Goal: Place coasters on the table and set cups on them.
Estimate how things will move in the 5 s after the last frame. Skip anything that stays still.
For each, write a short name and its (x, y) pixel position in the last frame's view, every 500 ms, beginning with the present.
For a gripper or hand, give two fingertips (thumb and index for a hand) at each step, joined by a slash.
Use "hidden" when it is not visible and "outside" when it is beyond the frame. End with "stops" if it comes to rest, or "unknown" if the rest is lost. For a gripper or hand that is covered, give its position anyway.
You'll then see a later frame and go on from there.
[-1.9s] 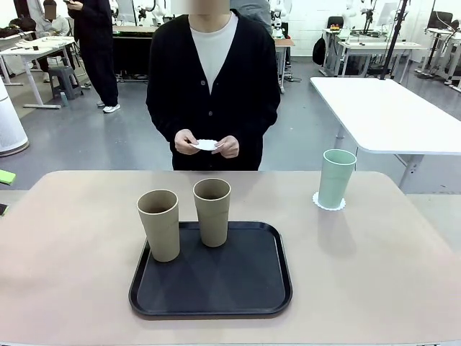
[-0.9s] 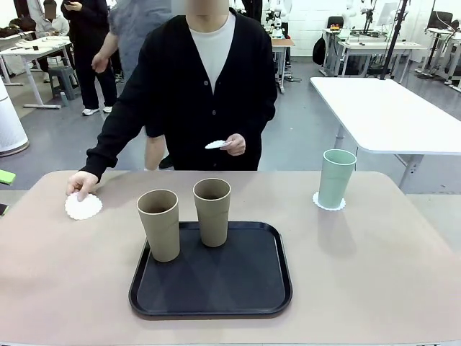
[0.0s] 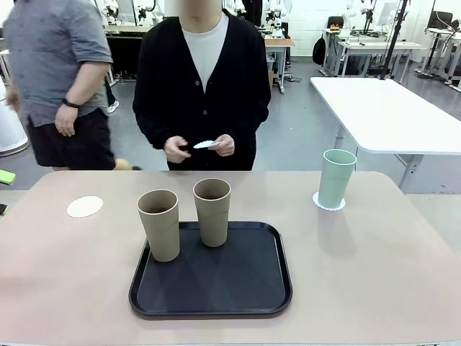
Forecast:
white scalloped coaster: (206, 144) (203, 144) (200, 144) (202, 145) (210, 144) (214, 144) stops
hand on the left: (186, 143)/(189, 155) (190, 143)/(193, 151) (193, 144)/(196, 148) (195, 145)/(198, 149) (204, 145)/(206, 149) (208, 144)/(210, 148) stops
hand on the right: (215, 141)/(210, 148) (211, 142)/(205, 148) (207, 142)/(202, 149) (210, 143)/(204, 149) (217, 143)/(212, 149) (220, 143)/(216, 148) (222, 142)/(218, 148) stops
robot's left gripper: (12, 182)/(6, 210) (18, 176)/(11, 189) (35, 154)/(27, 147) (73, 162)/(72, 145) (72, 186)/(79, 166) (73, 186)/(80, 166) (85, 188)/(106, 166) (88, 203)/(108, 180) (106, 215)/(122, 194) stops

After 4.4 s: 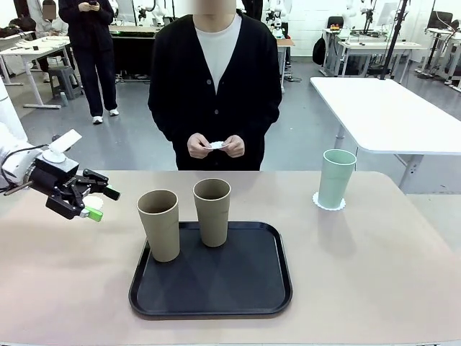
robot's left gripper: (102, 218)/(119, 198) (103, 219)/(121, 198) (114, 210)/(126, 189) (122, 225)/(136, 204) (124, 235)/(141, 210) (132, 235)/(150, 211) (142, 237)/(159, 213) (150, 237)/(167, 213) (157, 242)/(174, 218) (158, 245)/(176, 222) (165, 247)/(179, 228)

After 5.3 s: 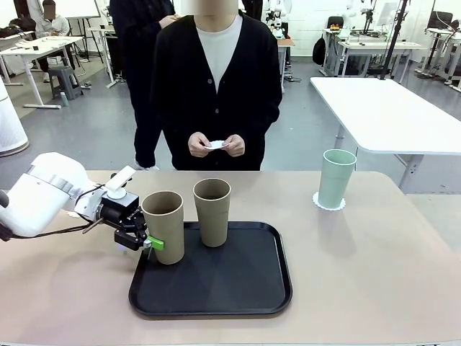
beige cup: (165, 226) (161, 222) (122, 161) (120, 153) (107, 145) (72, 139) (45, 135) (43, 133) (44, 134) (56, 149) (61, 164)
robot's left gripper: (176, 238)/(177, 237) (159, 240)/(175, 220) (124, 181)/(142, 163) (120, 168)/(138, 151) (115, 164)/(131, 148) (71, 156)/(84, 142) (48, 148)/(58, 135) (49, 147)/(59, 134) (52, 150)/(62, 138) (62, 165)/(72, 152) (65, 177)/(77, 166)

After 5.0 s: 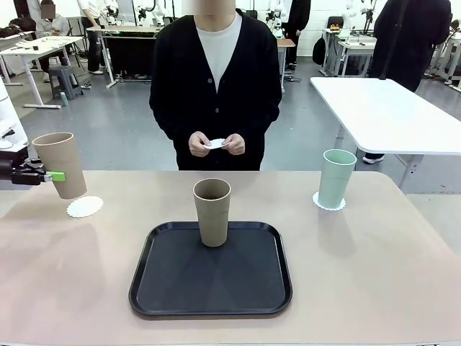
beige cup: (61, 164) (67, 170) (71, 174) (72, 176) (73, 179) (73, 181) (73, 182) (73, 183) (71, 185) stops
robot's left gripper: (65, 177)/(77, 166) (69, 180)/(80, 169) (76, 188)/(86, 175) (77, 191)/(86, 177) (77, 193)/(87, 178) (76, 197)/(86, 182) (74, 200)/(86, 183) (72, 200)/(85, 183) (68, 202)/(82, 184) (62, 205)/(78, 188) (62, 206)/(78, 189)

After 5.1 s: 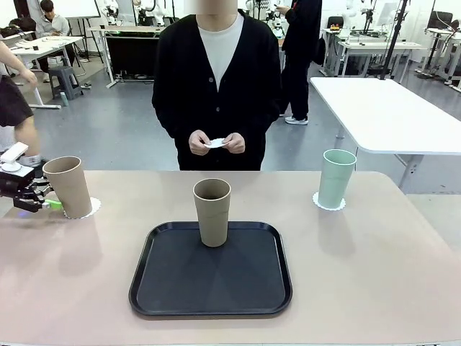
robot's left gripper: (62, 206)/(77, 189) (55, 206)/(70, 188) (9, 181)/(23, 161) outside outside outside outside outside outside outside outside

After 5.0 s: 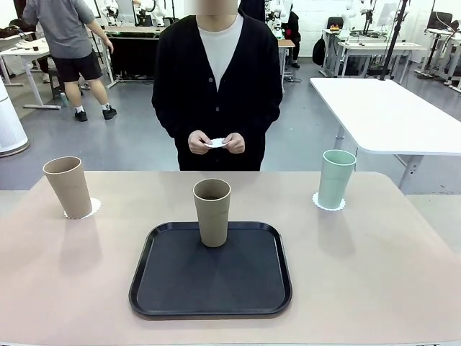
white scalloped coaster: (217, 143) (216, 147) (207, 159) hidden (215, 197) stops
hand on the left: (211, 143)/(211, 148) (209, 146)/(210, 150) (197, 156)/(196, 162) (204, 185)/(197, 192) (206, 183)/(195, 190) (210, 165)/(205, 170) (211, 156)/(210, 160) (210, 155)/(210, 159) outside outside outside
hand on the right: (223, 142)/(223, 147) (223, 142)/(222, 148) (218, 141)/(218, 151) (217, 141)/(218, 151) (215, 142)/(216, 152) (211, 150)/(209, 164) (209, 153)/(205, 169) (207, 153)/(203, 169) (226, 159)/(223, 173) (258, 169)/(259, 180) (260, 168)/(260, 180)
robot's right gripper: outside outside outside outside outside outside outside outside outside outside (455, 112)/outside

